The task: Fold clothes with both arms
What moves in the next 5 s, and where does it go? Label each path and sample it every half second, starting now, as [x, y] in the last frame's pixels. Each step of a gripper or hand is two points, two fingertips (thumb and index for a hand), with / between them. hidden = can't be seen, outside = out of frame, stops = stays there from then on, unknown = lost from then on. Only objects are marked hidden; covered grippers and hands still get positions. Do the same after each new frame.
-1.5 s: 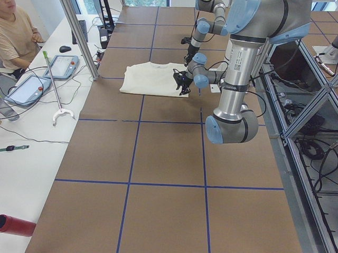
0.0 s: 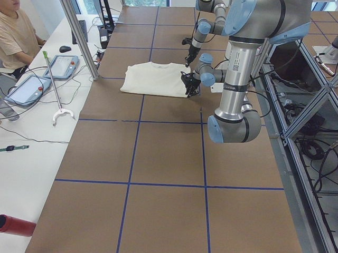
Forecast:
cream T-shirt: [156, 80] [161, 80] [167, 80] [171, 80] [169, 81] [168, 82] [165, 82] [162, 82] [160, 82] stops
robot's left gripper: [188, 97]/[186, 94] [187, 96]/[187, 95] [193, 90]/[193, 89] [211, 77]/[210, 77] [199, 70]/[199, 70] [181, 75]/[181, 75] [168, 84]/[168, 84] [156, 90]/[156, 90] [152, 89]/[151, 87] [158, 93]/[158, 93] [163, 93]/[163, 93]
robot's right gripper: [186, 67]/[186, 67] [186, 67]/[186, 67] [187, 66]/[187, 66] [199, 56]/[199, 56] [190, 49]/[190, 49] [174, 54]/[174, 54] [162, 62]/[162, 62] [154, 69]/[154, 69] [152, 73]/[152, 73] stops

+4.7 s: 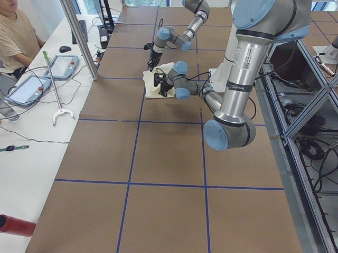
robot's left gripper: [159, 94]/[159, 94] [165, 92]/[165, 92] [173, 91]/[173, 91] [178, 92]/[178, 92] [183, 91]/[183, 91] [187, 85]/[187, 85] [183, 80]/[183, 80] [177, 86]/[177, 86] [172, 91]/[172, 91] [172, 96]/[172, 96] [172, 93]/[172, 93]

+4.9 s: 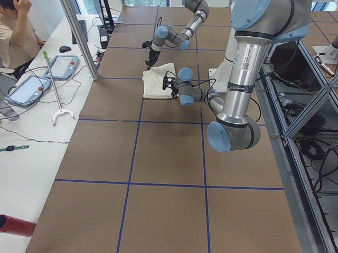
hand on the left: [15, 3]/[20, 1] [16, 3]/[20, 1] [20, 5]/[24, 4] [27, 8]/[31, 9] [34, 12]/[37, 14] [40, 22]/[43, 25] [46, 32]/[49, 35] [49, 35]/[52, 37] stops
robot's left gripper: [172, 93]/[172, 93] [169, 91]/[169, 91] [162, 101]/[163, 98] [152, 121]/[155, 116] [132, 146]/[143, 136] [142, 148]/[152, 133] [154, 155]/[162, 139] [166, 171]/[171, 153] [166, 165]/[171, 147] [159, 168]/[164, 150] [160, 172]/[164, 154]
robot's right gripper: [149, 70]/[149, 70] [147, 69]/[149, 69] [146, 57]/[152, 54] [151, 33]/[155, 29] [159, 16]/[161, 11] [170, 6]/[171, 2] [174, 10]/[174, 6] stops

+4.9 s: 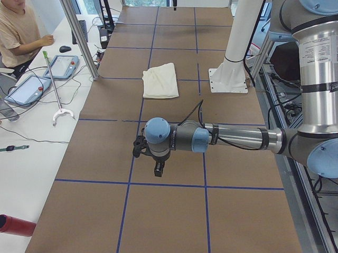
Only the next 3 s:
robot's left gripper: [160, 172]/[164, 154] [160, 173]/[164, 155] [158, 171]/[163, 153] [155, 168]/[160, 150] [154, 166]/[159, 148] stops

